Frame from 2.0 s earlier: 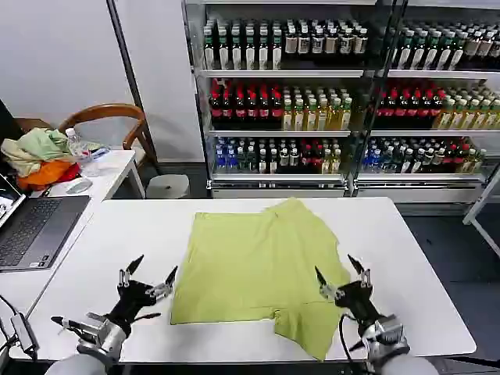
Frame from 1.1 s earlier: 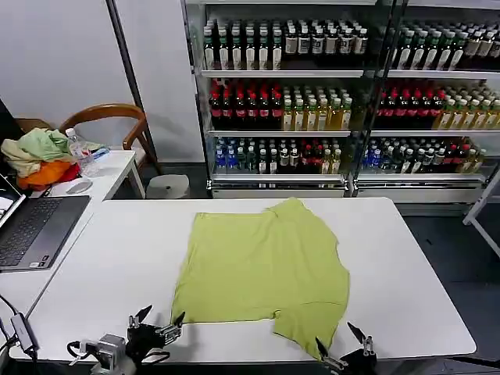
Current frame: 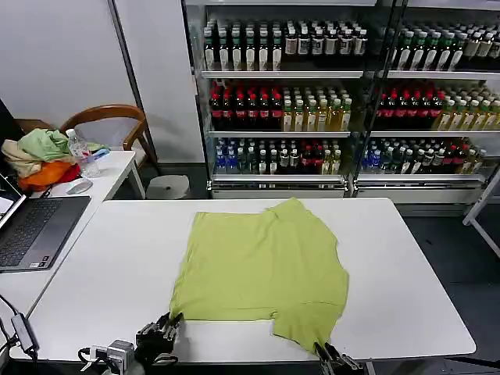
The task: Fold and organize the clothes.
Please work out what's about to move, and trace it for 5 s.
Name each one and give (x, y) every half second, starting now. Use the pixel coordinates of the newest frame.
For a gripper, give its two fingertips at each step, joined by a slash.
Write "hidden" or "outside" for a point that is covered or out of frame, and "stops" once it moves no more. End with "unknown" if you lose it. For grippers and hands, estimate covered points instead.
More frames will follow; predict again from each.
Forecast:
lime green T-shirt: (264, 270) (264, 268) (264, 258) (264, 250) (264, 248) (264, 245) (264, 245) (264, 245) (264, 245) (264, 246) (264, 250)
robot's left gripper: (177, 316)/(178, 316) (183, 298)/(185, 299) (188, 276)/(189, 276) (192, 257)/(193, 257) (194, 252)/(195, 252) (192, 249)/(193, 249) (182, 247)/(204, 250) (176, 248)/(198, 250) (172, 256)/(195, 259) (184, 265)/(185, 265) (186, 269)/(187, 269)
robot's right gripper: (318, 347)/(318, 347) (325, 314)/(325, 314) (328, 278)/(328, 278) (326, 259)/(326, 259) (324, 251)/(324, 251) (322, 247)/(322, 247) (307, 250)/(329, 243) (312, 248)/(335, 242) (324, 267)/(348, 260) (335, 276)/(335, 276) (333, 278)/(333, 278)

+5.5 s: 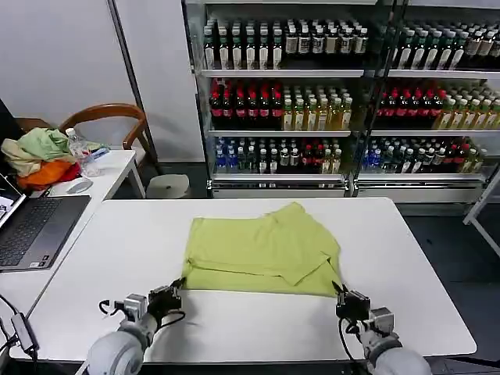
lime green T-shirt: (264, 253) (259, 272) (255, 284) (255, 285) (255, 286) stops
robot's left gripper: (183, 280)/(185, 280) (173, 303)/(175, 303) (152, 312)/(180, 318) (146, 301)/(175, 306) (149, 268)/(176, 272) (158, 242)/(181, 245) (164, 241)/(185, 244) (167, 241)/(184, 243) (178, 245)/(179, 245) (182, 247)/(183, 247) (178, 245)/(180, 246)
robot's right gripper: (335, 288)/(335, 288) (335, 307)/(335, 307) (318, 325)/(344, 314) (324, 311)/(351, 300) (317, 260)/(342, 254) (293, 223)/(315, 219) (279, 221)/(300, 216) (282, 223)/(291, 221) (285, 226)/(285, 226) (284, 226)/(284, 226) (291, 228)/(291, 228)

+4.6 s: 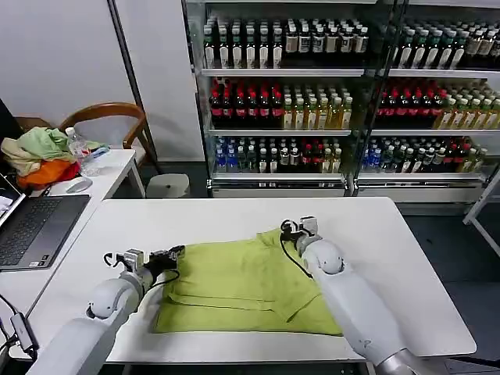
lime green T-shirt: (255, 286) (254, 289) (253, 293) (252, 298) (252, 300) (252, 301) (252, 301) (252, 301) (252, 301) (253, 301) (247, 301)
robot's left gripper: (182, 247)/(183, 247) (178, 246)/(179, 247) (177, 255)/(178, 255) (178, 264)/(179, 264) (178, 270)/(179, 271) (177, 275)/(179, 276) (166, 277)/(189, 285) (160, 272)/(184, 278) (165, 285)/(172, 285) (172, 294)/(174, 294) (175, 292)/(176, 292)
robot's right gripper: (285, 226)/(285, 226) (293, 230)/(293, 230) (300, 247)/(300, 247) (303, 259)/(303, 259) (305, 269)/(305, 269) (306, 274)/(306, 274) (295, 288)/(320, 280) (307, 287)/(334, 278) (323, 279)/(351, 271) (326, 278)/(354, 270) (329, 276)/(358, 268)

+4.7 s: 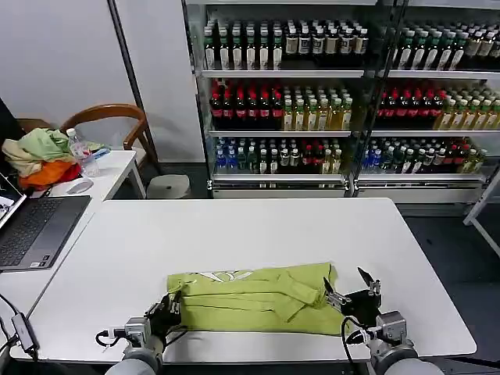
lime green T-shirt: (253, 301) (244, 302) (191, 298) (202, 298) (216, 298) (219, 300) (220, 301) (220, 301) (220, 301) (206, 299) (190, 297)
robot's left gripper: (176, 294)/(177, 294) (165, 290)/(166, 289) (101, 271)/(103, 270) (162, 267)/(164, 268) (216, 270)/(218, 271) (226, 271)/(252, 277) (207, 260)/(234, 267) (169, 279)/(195, 280) (179, 289)/(181, 289) (186, 293)/(188, 293) (172, 281)/(173, 281)
robot's right gripper: (326, 278)/(355, 270) (330, 273)/(359, 265) (328, 270)/(357, 262) (335, 274)/(364, 267) (337, 275)/(366, 268) (338, 275)/(367, 268) (338, 273)/(367, 265) (338, 273)/(367, 266) (336, 274)/(365, 266) (335, 274)/(364, 267) (335, 269)/(363, 261)

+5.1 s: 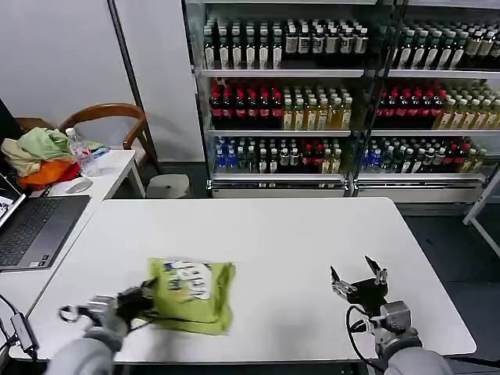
lime green T-shirt: (187, 296) (140, 280) (139, 276) (188, 282) (210, 281) (231, 279) (244, 278) (244, 278) (244, 278) (245, 278) (253, 272)
robot's left gripper: (159, 278)/(160, 278) (64, 239)/(66, 239) (164, 268)/(166, 268) (227, 261)/(228, 261) (243, 250)/(269, 250) (243, 228)/(269, 225) (159, 220)/(186, 223) (130, 228)/(159, 233) (123, 235)/(152, 240) (120, 237)/(149, 242) (118, 238)/(148, 243)
robot's right gripper: (333, 267)/(362, 259) (332, 261)/(361, 253) (336, 265)/(365, 257) (340, 264)/(370, 256) (345, 257)/(374, 249) (345, 248)/(374, 240) (305, 256)/(331, 249) (273, 282)/(297, 278) (276, 284)/(276, 284) (277, 283)/(277, 283) (289, 260)/(289, 260)

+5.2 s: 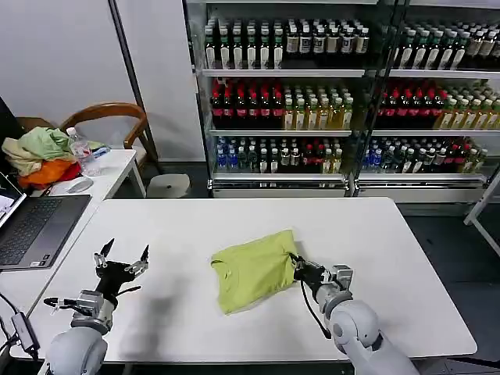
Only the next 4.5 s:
lime green T-shirt: (256, 270) (264, 267) (267, 269) stops
robot's left gripper: (118, 239)/(147, 244) (122, 240)/(151, 245) (124, 241)/(153, 246) (123, 240)/(152, 245) (124, 240)/(153, 245) (125, 240)/(154, 245) (130, 238)/(159, 244) (133, 228)/(163, 234) (141, 219)/(170, 226) (144, 219)/(172, 227)
robot's right gripper: (291, 256)/(291, 256) (300, 252)/(300, 252) (302, 263)/(302, 263) (303, 264)/(303, 264) (292, 263)/(315, 262) (297, 260)/(321, 259) (317, 245)/(343, 241) (341, 225)/(369, 220) (357, 221)/(386, 216) (357, 219)/(386, 214)

